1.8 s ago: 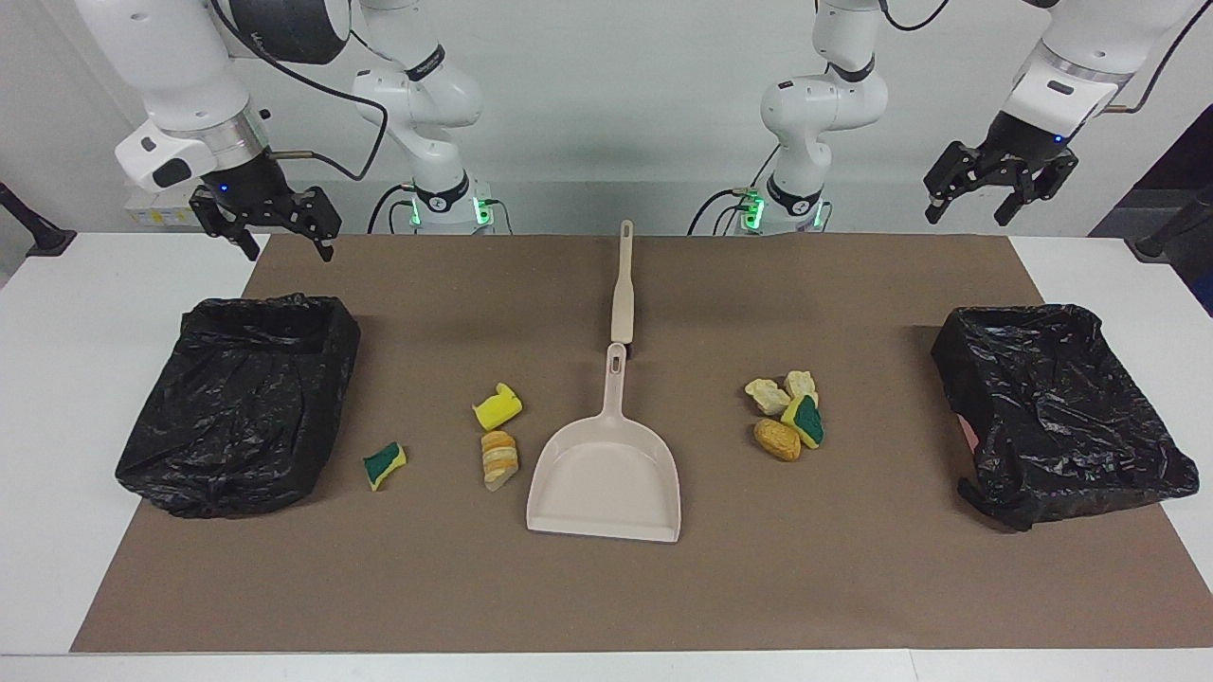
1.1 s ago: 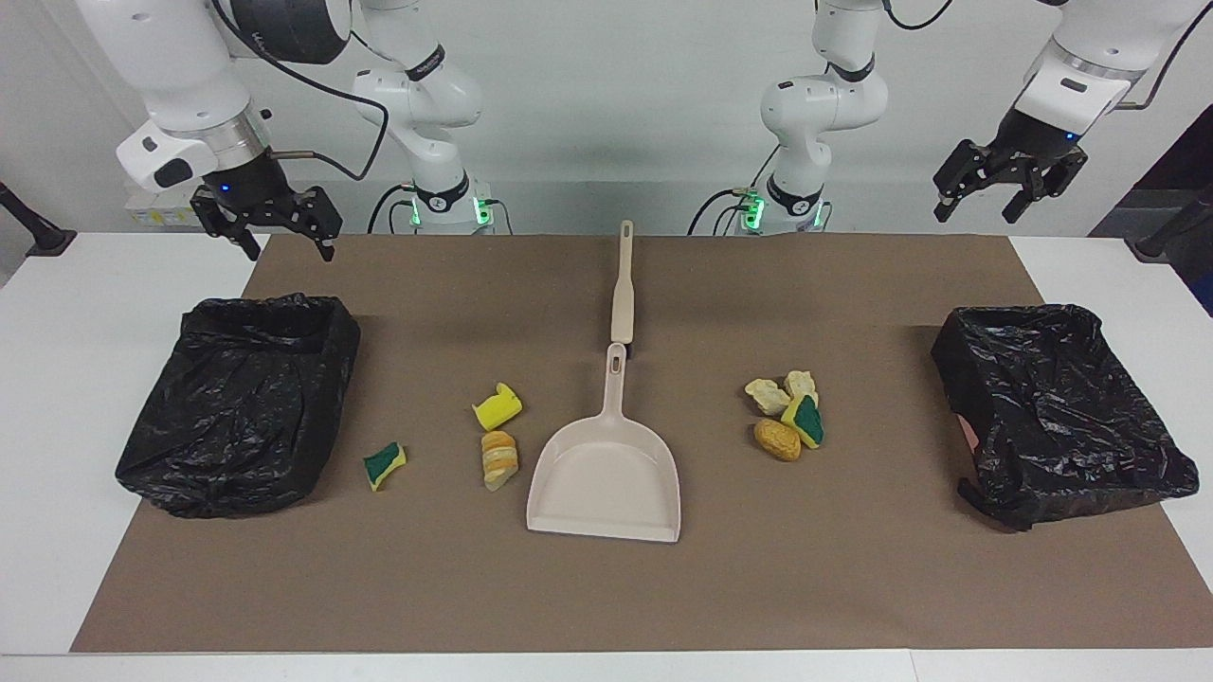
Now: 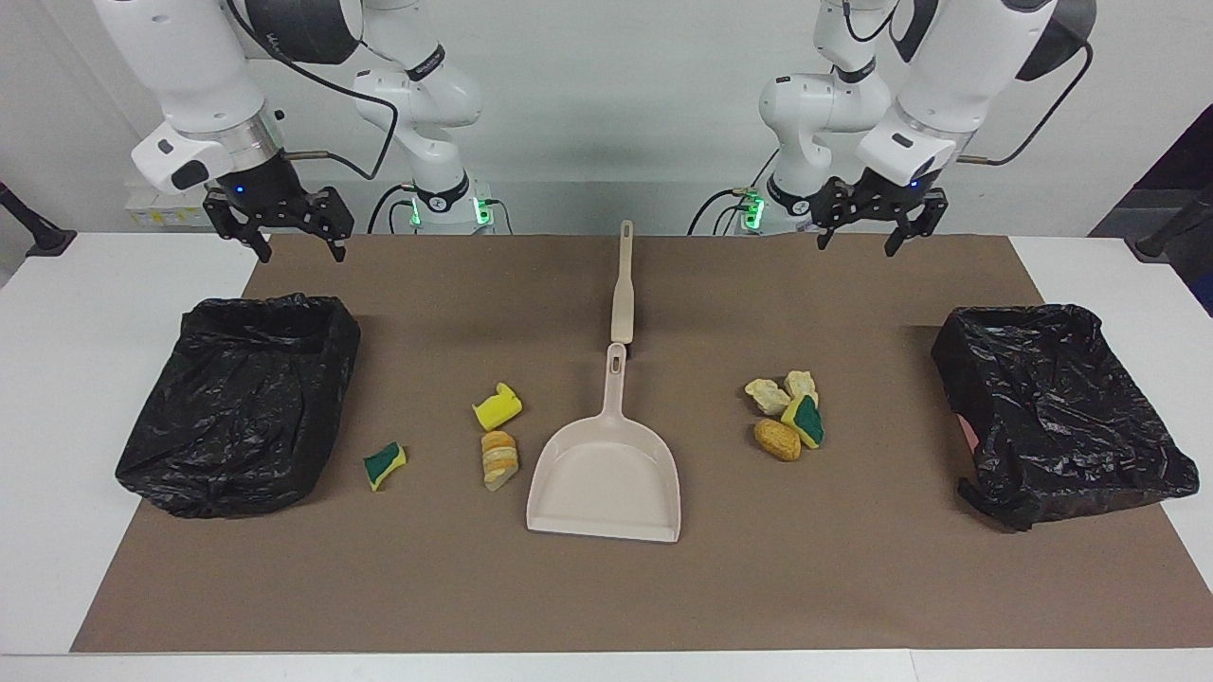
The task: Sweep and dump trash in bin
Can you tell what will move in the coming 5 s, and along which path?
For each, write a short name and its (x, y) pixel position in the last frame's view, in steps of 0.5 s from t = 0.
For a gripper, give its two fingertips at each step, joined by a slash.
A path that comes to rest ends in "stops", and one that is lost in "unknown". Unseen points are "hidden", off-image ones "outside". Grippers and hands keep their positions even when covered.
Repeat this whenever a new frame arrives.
beige dustpan: (606, 468) (606, 468) (606, 468) (606, 468) (606, 468) (606, 468) (607, 468) (608, 468) (605, 452) (599, 420) (594, 402)
beige hand brush: (624, 292) (624, 292) (624, 292) (624, 292) (624, 292) hidden hidden (681, 285) (729, 307) (819, 354) (863, 381)
robot's left gripper: (819, 246)/(882, 252) (727, 250)/(782, 259) (645, 258)/(693, 268) (611, 263)/(655, 274) (607, 256)/(648, 265) (614, 263)/(635, 267) (636, 263)/(649, 264) (716, 236)/(730, 237) (839, 290)/(854, 288) (873, 333)/(887, 331) (824, 340)/(838, 338)
robot's right gripper: (271, 259)/(340, 259) (349, 323)/(416, 315) (436, 375)/(497, 369) (509, 376)/(567, 374) (578, 400)/(633, 401) (597, 405)/(637, 406) (601, 395)/(629, 397) (606, 392)/(624, 392) (587, 359)/(605, 354) (535, 357)/(549, 345) (519, 374)/(526, 359)

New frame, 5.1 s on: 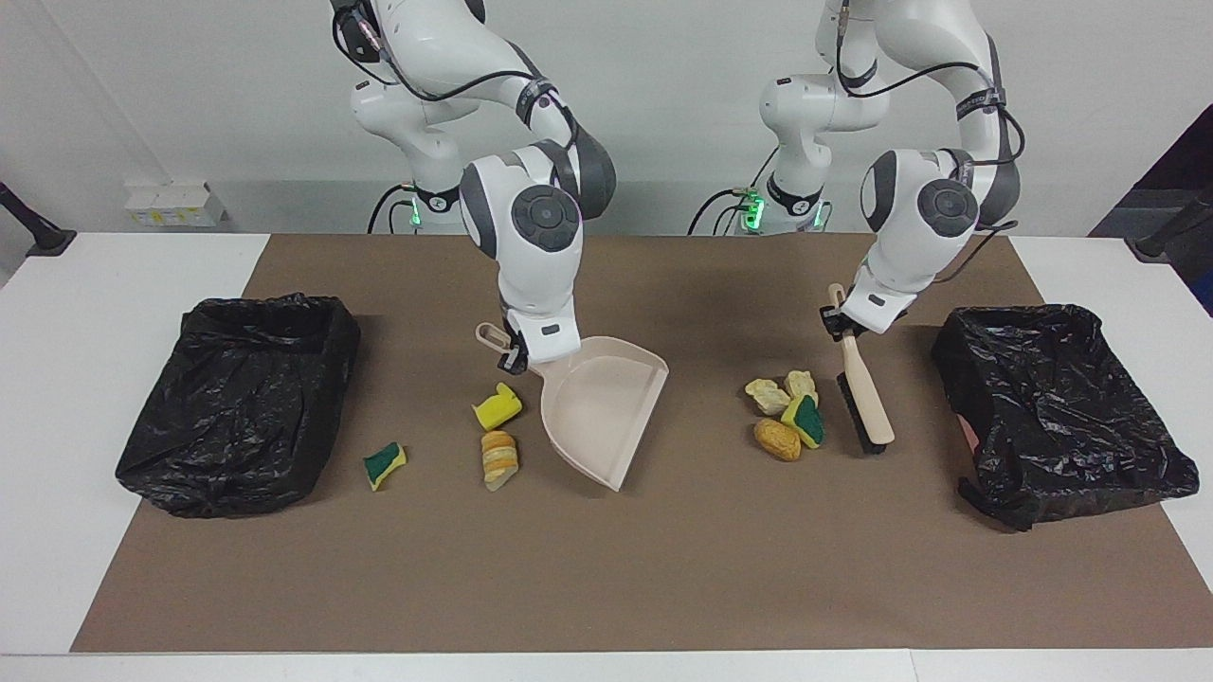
beige dustpan: (593, 402) (595, 407) (631, 405) (633, 405) (633, 405) (633, 405) (633, 405) (629, 409) (616, 412) (572, 403) (508, 388)
beige hand brush: (861, 381) (820, 384) (712, 361) (709, 351) (799, 406) (800, 424) (724, 396) (719, 373) (769, 359) (767, 333) (724, 311)
pale striped bread piece: (766, 396) (758, 398) (667, 398) (653, 401) (652, 402) (652, 402) (647, 400) (637, 400) (625, 402) (584, 391) (521, 377)
pale striped bread piece: (800, 388) (787, 390) (690, 381) (676, 379) (675, 379) (675, 379) (669, 377) (660, 378) (649, 381) (609, 369) (548, 352)
yellow and green sponge piece: (804, 421) (800, 421) (698, 430) (680, 432) (677, 432) (677, 432) (643, 421) (608, 414) (593, 415) (547, 407) (479, 394)
golden oval bread roll: (777, 439) (777, 439) (757, 450) (756, 451) (756, 451) (741, 447) (688, 439) (648, 439) (634, 443) (588, 437) (521, 426)
robot's left gripper: (814, 342)/(828, 340) (743, 334)/(757, 333) (684, 320)/(697, 320) (698, 304)/(711, 306) (823, 355)/(839, 356) (793, 382)/(809, 384) (706, 341)/(720, 345) (700, 329)/(715, 332) (764, 303)/(779, 303) (708, 267)/(723, 266) (660, 275)/(673, 275)
robot's right gripper: (518, 378)/(525, 363) (548, 387)/(552, 371) (565, 398)/(566, 383) (566, 399)/(566, 384) (566, 399)/(566, 384) (566, 399)/(566, 384) (565, 400)/(566, 385) (564, 402)/(565, 387) (536, 405)/(538, 389) (430, 388)/(434, 370) (283, 375)/(290, 357)

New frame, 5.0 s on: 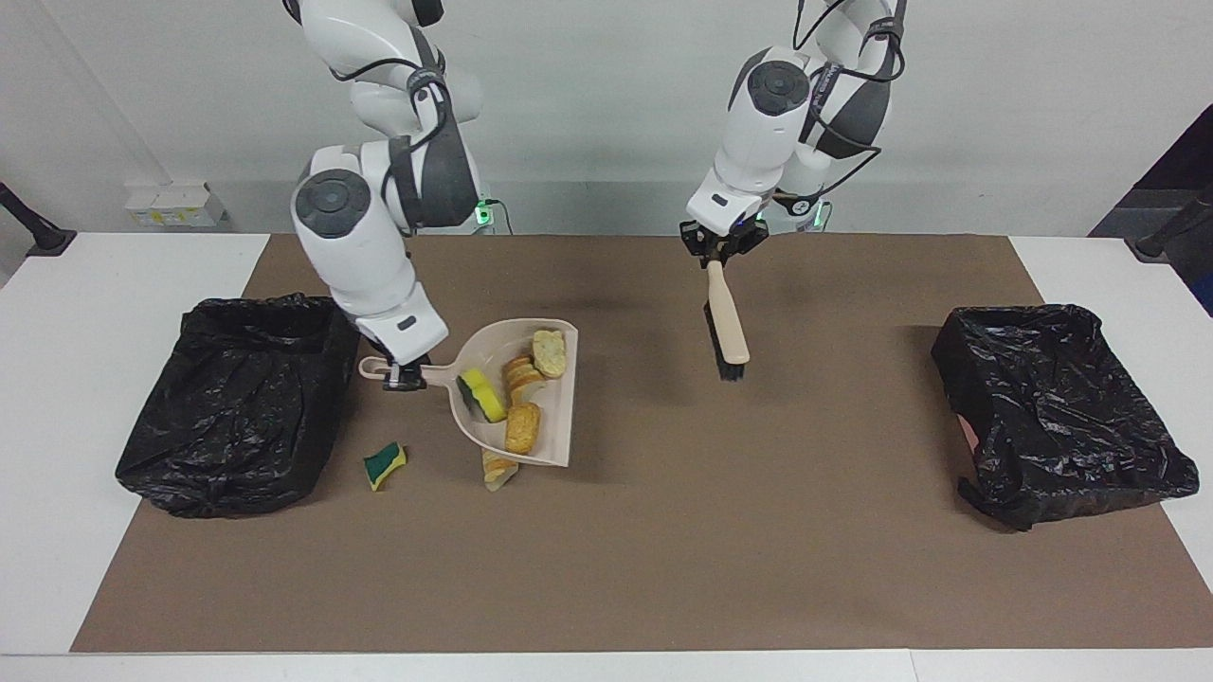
beige dustpan: (508, 388) (221, 364) (171, 376) (162, 381) (144, 382) (104, 371) (82, 363) (133, 379) (238, 408) (321, 424) (458, 448)
beige hand brush: (724, 311) (660, 311) stops
pale striped bread piece: (521, 377) (242, 355) (190, 367) (198, 377) (221, 392) (258, 407) (258, 407) (258, 407) hidden hidden hidden
pale striped bread piece: (548, 352) (277, 336) (237, 357) (259, 382) (282, 398) (294, 394) (294, 394) (294, 394) hidden hidden hidden
yellow and green sponge piece: (479, 394) (196, 359) (143, 363) (144, 370) (159, 377) (180, 380) (180, 390) (203, 415) hidden (182, 426) (182, 426)
golden oval bread roll: (521, 426) (216, 402) (158, 414) (163, 424) (193, 434) (246, 441) (246, 441) (246, 441) hidden hidden hidden
robot's left gripper: (659, 275)/(673, 275) (646, 276)/(659, 276) (647, 280)/(660, 279) (646, 284)/(659, 283) (645, 284)/(658, 283) (634, 288)/(678, 284) (675, 305)/(724, 298) (772, 306)/(827, 299) (849, 335)/(906, 327) (881, 386)/(941, 380) (882, 391)/(943, 386)
robot's right gripper: (282, 375)/(289, 357) (116, 339)/(129, 323) (73, 327)/(90, 312) (57, 320)/(76, 306) (30, 318)/(49, 302) outside/(2, 269) outside (29, 305)/(47, 288) (163, 338)/(184, 326) (302, 358)/(325, 351) (464, 365)/(484, 363)

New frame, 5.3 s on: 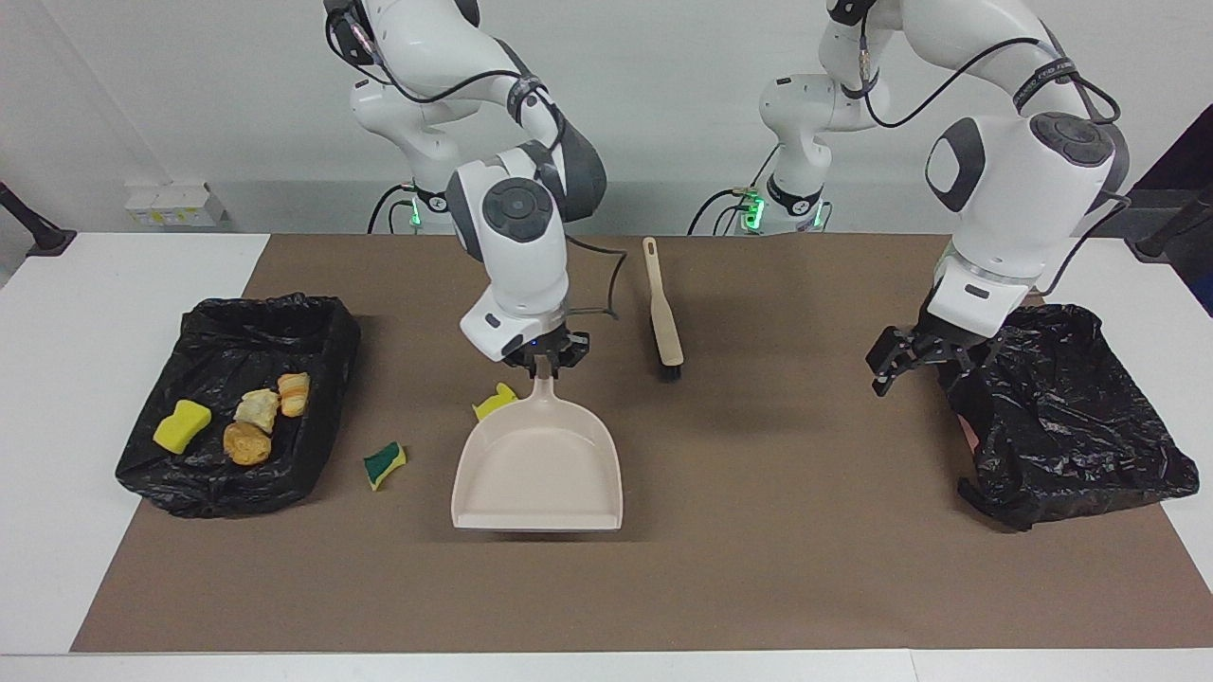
beige dustpan: (538, 462) (593, 484) (616, 500) (624, 506) (624, 506) (624, 506) (624, 506) (624, 506) (622, 518) (656, 521) (675, 478)
beige hand brush: (663, 318) (663, 318) (663, 318) (663, 318) (663, 318) (663, 318) (663, 318) (663, 318) hidden (614, 309) (544, 338)
robot's left gripper: (882, 391)/(943, 386) (884, 391)/(945, 386) (885, 402)/(946, 397) (874, 430)/(937, 428) (775, 429)/(837, 428) (660, 424)/(720, 429) (594, 416)/(648, 424) (596, 413)/(644, 419) (633, 428)/(651, 432) (712, 434)/(730, 445) (752, 406)/(764, 421)
robot's right gripper: (542, 377)/(561, 377) (601, 417)/(620, 417) (610, 423)/(628, 423) (588, 410)/(640, 409) (587, 317)/(644, 316) (627, 283)/(678, 280) (630, 279)/(670, 279) (637, 278)/(666, 277) (645, 280)/(658, 279) (621, 269)/(634, 270) (543, 282)/(558, 284)

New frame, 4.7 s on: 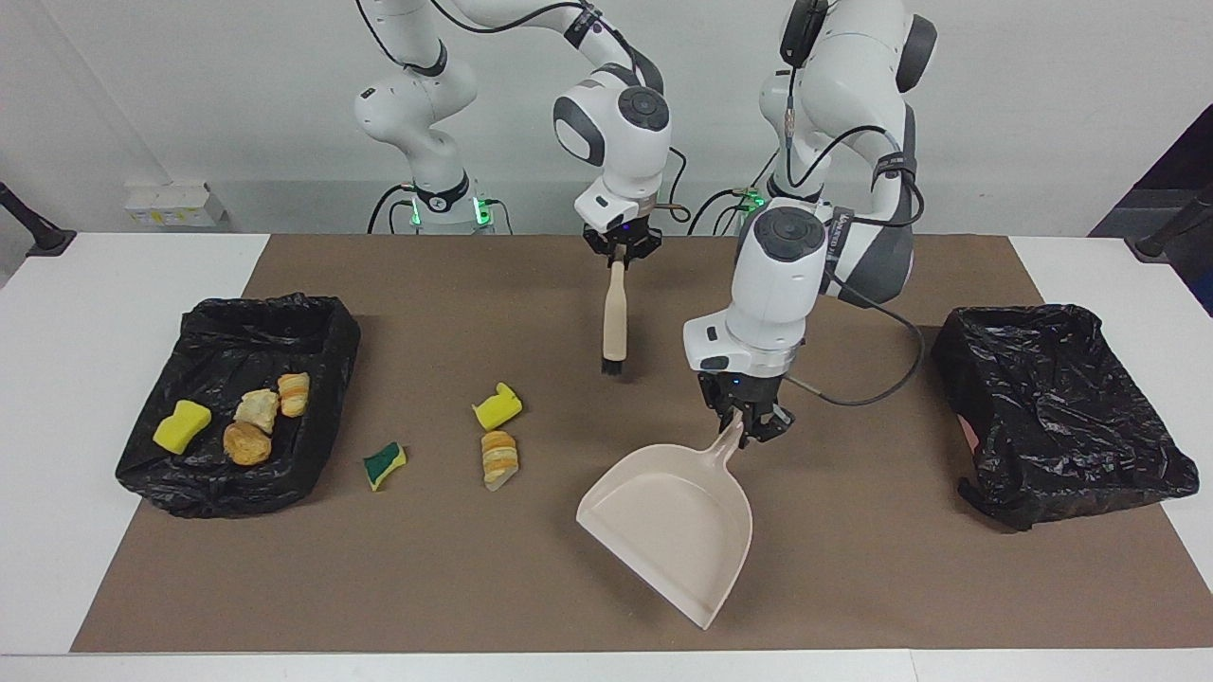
beige dustpan: (675, 521) (675, 447) (662, 420) (644, 403) (637, 398) (633, 394) stops
beige hand brush: (614, 309) (494, 358) (416, 387) (352, 414) (383, 438) (449, 438) (430, 453) (433, 462) (519, 439) (545, 413) (469, 407)
small green and yellow sponge piece: (385, 464) (385, 464) (385, 464) (385, 464) (390, 462) (455, 460) (468, 463) (474, 464) (543, 434) (615, 400) (610, 398)
orange striped croissant piece: (498, 458) (498, 458) (498, 458) (498, 458) (498, 458) (498, 458) (513, 458) (519, 458) (582, 431) (652, 400) (650, 398)
robot's left gripper: (742, 425)/(758, 438) (745, 391)/(755, 406) (715, 363)/(723, 378) (712, 358)/(719, 372) (700, 351)/(708, 365) stops
robot's right gripper: (597, 265)/(611, 266) (491, 305)/(506, 306) (363, 338)/(380, 340) (357, 365)/(373, 367) (392, 386)/(408, 387) (457, 379)/(473, 378) (400, 403)/(416, 400) (457, 406)/(471, 402) (558, 372)/(571, 365) (527, 363)/(541, 358) (443, 354)/(458, 352)

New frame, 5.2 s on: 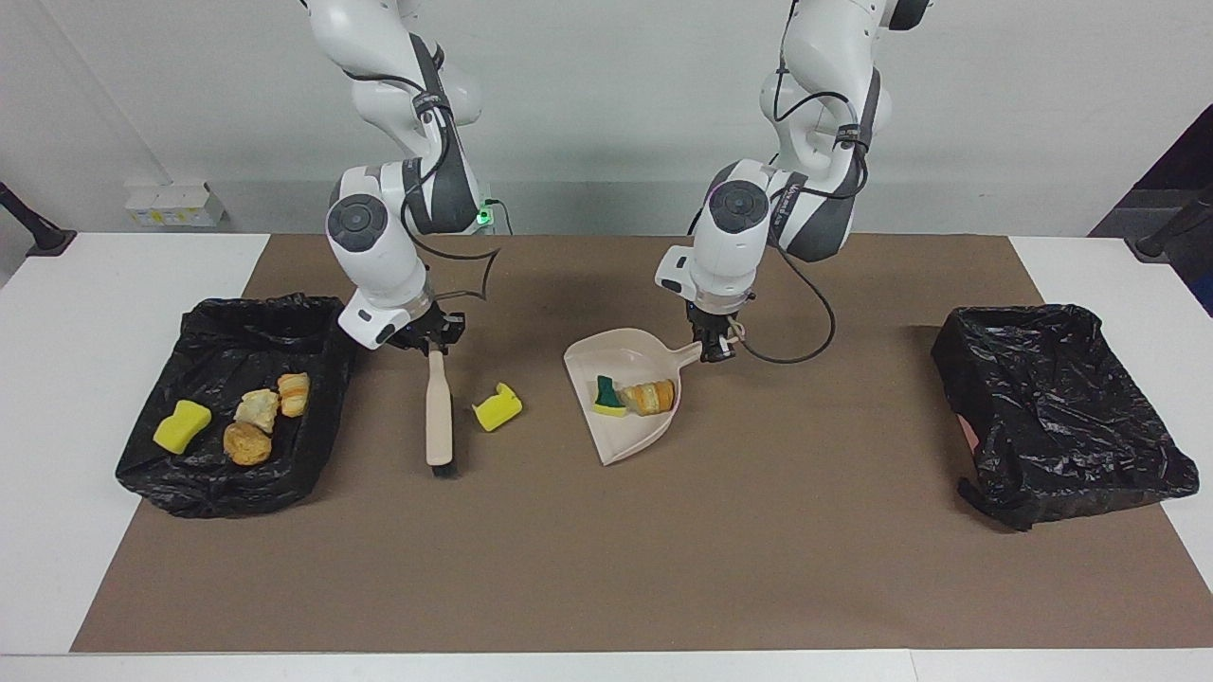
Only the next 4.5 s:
beige dustpan: (631, 388) (631, 388) (632, 388) (642, 390) (727, 412) (865, 416) (1036, 390) (1089, 379) (1128, 371) (1158, 364)
beige hand brush: (440, 402) (501, 391) (576, 371) (577, 372) (558, 376) (620, 330) (645, 303) stops
small green and yellow sponge piece: (608, 396) (610, 394) (626, 382) (659, 376) (739, 389) (856, 384) (1002, 359) (1043, 352) (1055, 358) (1066, 373)
yellow sponge piece: (497, 407) (532, 400) (600, 376) (617, 367) (692, 393) (817, 401) (982, 383) (1025, 376) stops
orange striped croissant piece: (648, 396) (649, 396) (652, 396) (661, 400) (750, 413) (883, 408) (1040, 381) (1084, 373) (1097, 381) (1100, 400)
robot's left gripper: (698, 346)/(705, 360) (698, 346)/(706, 360) (701, 347)/(708, 361) (723, 355)/(733, 368) (783, 346)/(798, 357) (888, 330)/(907, 338) (1019, 300)/(1039, 304) (1136, 263)/(1160, 267) (1202, 255)/outside outside
robot's right gripper: (430, 353)/(444, 351) (487, 345)/(500, 344) (567, 328)/(580, 325) (540, 340)/(553, 338) (537, 332)/(550, 330) (611, 286)/(624, 286) (635, 262)/(648, 262) (631, 259)/(662, 260) (602, 270)/(651, 271) (508, 300)/(563, 297)

